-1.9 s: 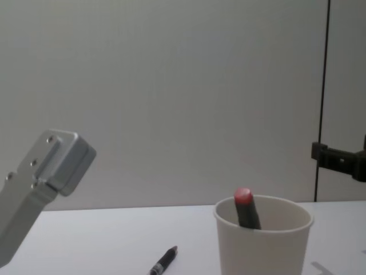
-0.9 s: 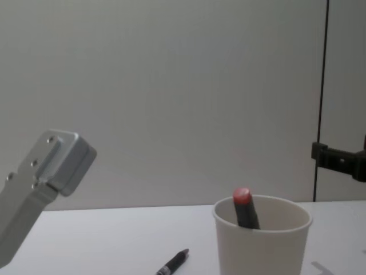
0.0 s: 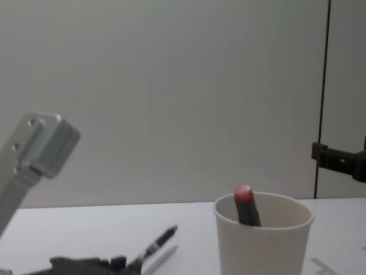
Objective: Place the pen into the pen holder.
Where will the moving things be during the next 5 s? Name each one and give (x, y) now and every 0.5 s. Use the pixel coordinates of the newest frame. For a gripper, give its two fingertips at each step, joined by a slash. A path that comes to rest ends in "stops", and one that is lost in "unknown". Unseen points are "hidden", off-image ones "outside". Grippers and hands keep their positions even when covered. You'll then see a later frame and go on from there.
black ballpoint pen: (141, 260) (121, 183) (107, 90) hidden hidden hidden hidden hidden hidden hidden hidden
left gripper: (122, 264)/(137, 268) (101, 190)/(117, 194) (87, 99)/(104, 102) outside outside outside outside outside outside outside outside
right gripper: (315, 151)/(365, 142) (315, 151)/(365, 142) (311, 146)/(364, 138) (290, 119)/(342, 114) (261, 79)/(309, 84) (233, 41)/(278, 59) (212, 12)/(254, 41) (188, 0)/(226, 14) outside outside outside

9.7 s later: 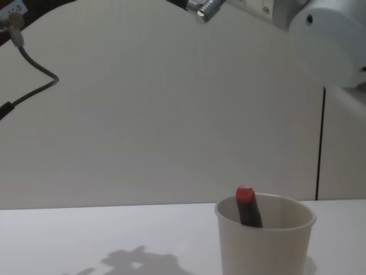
black ballpoint pen: hidden hidden hidden hidden hidden (234, 78) (247, 84) (258, 104) (234, 218) (246, 239) (246, 239)
black marker with red end: (253, 236) (253, 236) (253, 236) (253, 236) (253, 236) (253, 236) (253, 236) (253, 234) (256, 226) (273, 229) (273, 229)
right gripper: outside outside outside outside outside (200, 50)/(216, 49) (213, 60)/(229, 58) (229, 53)/(250, 48) (221, 51)/(265, 35) (217, 54)/(284, 27) (258, 49)/(319, 20)

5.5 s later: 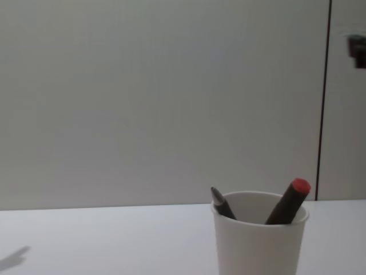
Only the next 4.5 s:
left gripper: outside outside (82, 59)/(137, 75) (126, 120)/(180, 138) stops
right gripper: (353, 45)/(365, 17) outside outside outside outside outside outside (347, 126)/(365, 116) (322, 147)/(365, 139) (316, 151)/(365, 142)

